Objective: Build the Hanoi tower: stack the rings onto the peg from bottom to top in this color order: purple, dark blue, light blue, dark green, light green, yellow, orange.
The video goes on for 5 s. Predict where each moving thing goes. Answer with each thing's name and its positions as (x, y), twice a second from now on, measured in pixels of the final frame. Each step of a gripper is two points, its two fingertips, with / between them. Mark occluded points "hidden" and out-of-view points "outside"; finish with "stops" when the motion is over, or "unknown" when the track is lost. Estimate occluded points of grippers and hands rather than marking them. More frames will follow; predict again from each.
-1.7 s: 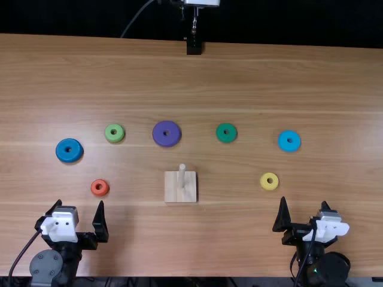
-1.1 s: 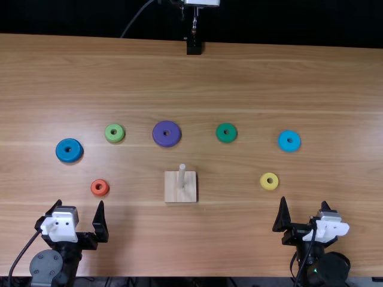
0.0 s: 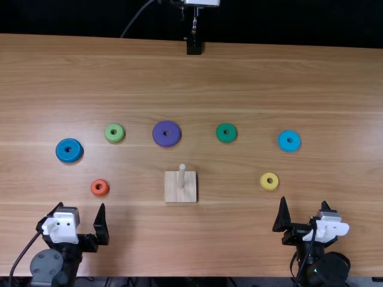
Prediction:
robot's left gripper: (64, 202)/(103, 204) (63, 188)/(105, 193) (54, 154)/(99, 159) (78, 136)/(118, 140) (106, 124)/(141, 139) (133, 124)/(163, 143) (143, 127)/(171, 147) (151, 126)/(178, 146) (154, 124)/(180, 144) (154, 128)/(179, 147) (156, 129)/(177, 145)

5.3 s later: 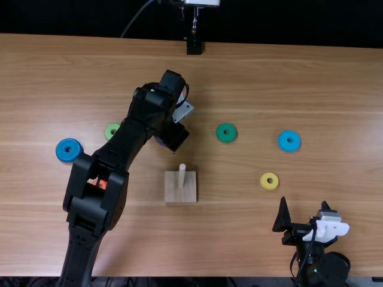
purple ring: (168, 133) (162, 132) (157, 130) (165, 142) (173, 154) (180, 161) (181, 161) (184, 161) (185, 163) (183, 173) (180, 183)
robot's left gripper: (156, 128)/(177, 144) (144, 127)/(169, 144) (140, 125)/(167, 144) (131, 146)/(160, 163) (152, 154)/(181, 173) (161, 158)/(191, 177) (167, 158)/(196, 176) (171, 156)/(200, 175) (170, 157)/(199, 176) (165, 165)/(193, 183) (163, 163)/(194, 183)

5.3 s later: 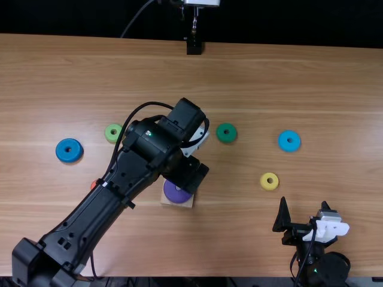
dark blue ring: (69, 150) hidden (69, 150) (69, 150) (69, 150) hidden (69, 150) (69, 150) (73, 151) (106, 158) (140, 165)
robot's left gripper: (162, 160)/(195, 180) (110, 110)/(152, 121) (37, 161)/(78, 154) (36, 170)/(75, 170) (47, 172)/(82, 173) (49, 154)/(83, 156) (56, 148)/(90, 152) (61, 149)/(86, 151) (57, 152)/(83, 154) (88, 144)/(114, 152) (128, 155)/(155, 167)

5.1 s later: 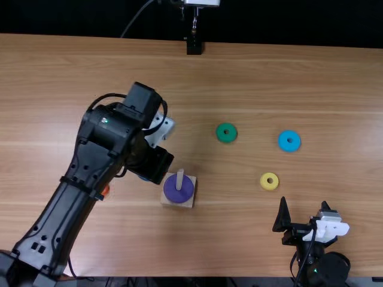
dark blue ring: (148, 167) hidden hidden hidden (177, 170) (177, 173) (182, 176) (181, 182) stops
robot's left gripper: (136, 159)/(163, 172) (151, 164)/(178, 176) (165, 160)/(192, 173) (168, 160)/(195, 172) (166, 164)/(193, 177) (167, 164)/(193, 177) (168, 157)/(200, 173) (158, 144)/(193, 158) (96, 117)/(137, 121) (59, 130)/(103, 131) (56, 176)/(98, 177)

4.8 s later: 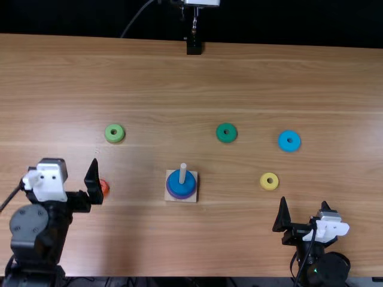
robot's left gripper: (52, 158)/(96, 159) (61, 191)/(101, 192) (64, 196)/(102, 197) (62, 195)/(102, 198) (62, 201)/(102, 205) stops
robot's right gripper: (283, 198)/(322, 201) (283, 198)/(322, 201) (283, 198)/(322, 201) (283, 198)/(322, 201) (283, 198)/(322, 201) (283, 198)/(322, 201) (283, 198)/(322, 201) (296, 191)/(339, 196) (305, 146)/(350, 152) (289, 128)/(328, 135) (276, 134)/(310, 142)

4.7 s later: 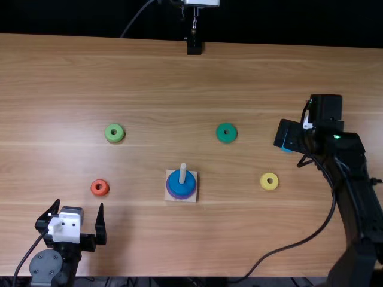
light blue ring: (289, 141) (289, 141) (289, 141) (288, 141) (289, 141) (291, 142) (274, 143) (255, 145) (236, 147) hidden hidden
robot's right gripper: (282, 130)/(318, 139) (274, 131)/(308, 139) (277, 133)/(309, 142) (277, 133)/(309, 142) (279, 132)/(307, 140) (282, 134)/(303, 140) (280, 145)/(303, 150) (261, 134)/(285, 136) (220, 142)/(246, 138) (194, 149)/(221, 143) (171, 154)/(198, 146)

